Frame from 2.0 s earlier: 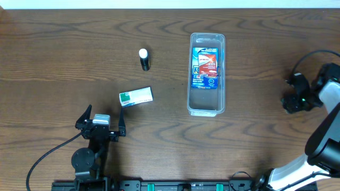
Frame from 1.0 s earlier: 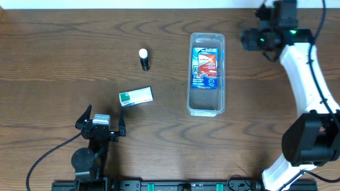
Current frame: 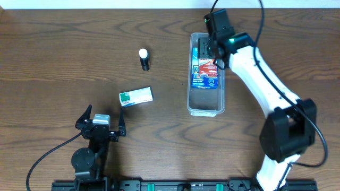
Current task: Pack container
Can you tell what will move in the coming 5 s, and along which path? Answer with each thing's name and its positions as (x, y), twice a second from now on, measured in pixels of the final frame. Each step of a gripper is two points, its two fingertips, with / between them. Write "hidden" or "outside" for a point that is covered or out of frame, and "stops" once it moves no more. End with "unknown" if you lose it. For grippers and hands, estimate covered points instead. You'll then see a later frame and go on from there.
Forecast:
robot's left gripper: (92, 106)/(121, 109) (92, 106)/(121, 109) (92, 106)/(121, 109) (92, 106)/(121, 109) (92, 106)/(121, 109) (92, 106)/(121, 109) (92, 106)/(121, 109) (105, 104)/(132, 112) (121, 104)/(144, 116) (116, 98)/(139, 101) (110, 100)/(134, 98)
robot's right gripper: (201, 49)/(215, 49) (201, 59)/(217, 59) (199, 57)/(220, 58) (218, 21)/(248, 25) (290, 41)/(320, 55) (291, 51)/(318, 66) (292, 65)/(319, 80) stops

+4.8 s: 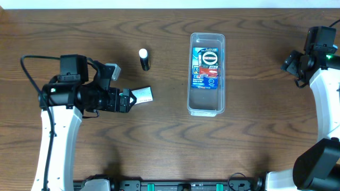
robot's left gripper: (111, 98)/(134, 101) (110, 102)/(133, 93) (119, 113)/(131, 88) (130, 102)/(128, 75) (135, 108)/(132, 85) (137, 112)/(134, 90) (137, 114)/(135, 93) (137, 114)/(135, 92) (137, 112)/(135, 95) (137, 110)/(136, 97) (136, 109)/(136, 98)

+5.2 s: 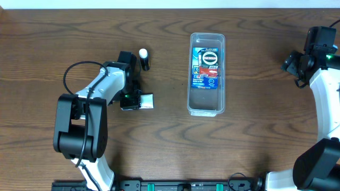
white and green medicine box: (137, 102) (136, 89) (180, 72) (205, 82) (208, 84) hidden (209, 101) (209, 101) (206, 99) stops
robot's left gripper: (136, 109)/(136, 98) (134, 95)/(136, 83) (175, 71)/(183, 62) (197, 75)/(210, 73) (201, 76)/(214, 76) (199, 89)/(212, 89) (202, 95)/(216, 96) (201, 96)/(215, 98) (197, 91)/(210, 92) (197, 90)/(204, 90) (199, 90)/(207, 90)

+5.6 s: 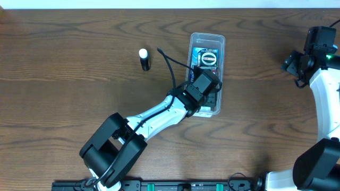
robot's left gripper: (206, 93)/(213, 93) (205, 80)/(221, 83) (127, 66)/(157, 63) (123, 52)/(151, 50) (124, 49)/(150, 48) (121, 47)/(146, 49) (129, 55)/(152, 56) (133, 57)/(149, 57) stops

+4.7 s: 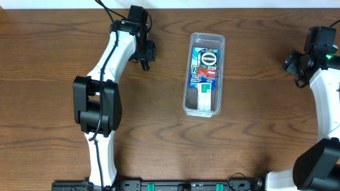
small dark bottle with white cap: (144, 59) (144, 59) (144, 60) (144, 60) (143, 59) hidden (191, 79) (192, 84) (195, 86) (194, 87) (193, 89)
robot's left gripper: (134, 56)/(150, 57) (134, 57)/(151, 58) (135, 61)/(151, 61) (138, 60)/(148, 61) (139, 61)/(146, 62) (141, 49)/(149, 49) (180, 72)/(189, 73) (189, 84)/(197, 85) (191, 84)/(198, 85) (193, 86)/(201, 87) (190, 85)/(197, 86)

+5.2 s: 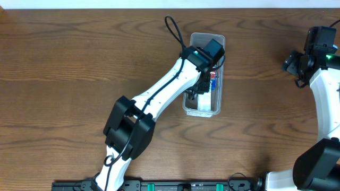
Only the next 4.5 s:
robot's left gripper: (189, 88)/(196, 89) (189, 89)/(196, 90) (196, 90)/(203, 91) (194, 90)/(201, 91) (192, 94)/(199, 95) (192, 92)/(202, 94) (191, 90)/(204, 92) (187, 70)/(216, 74) (135, 89)/(169, 94) (121, 101)/(157, 106)

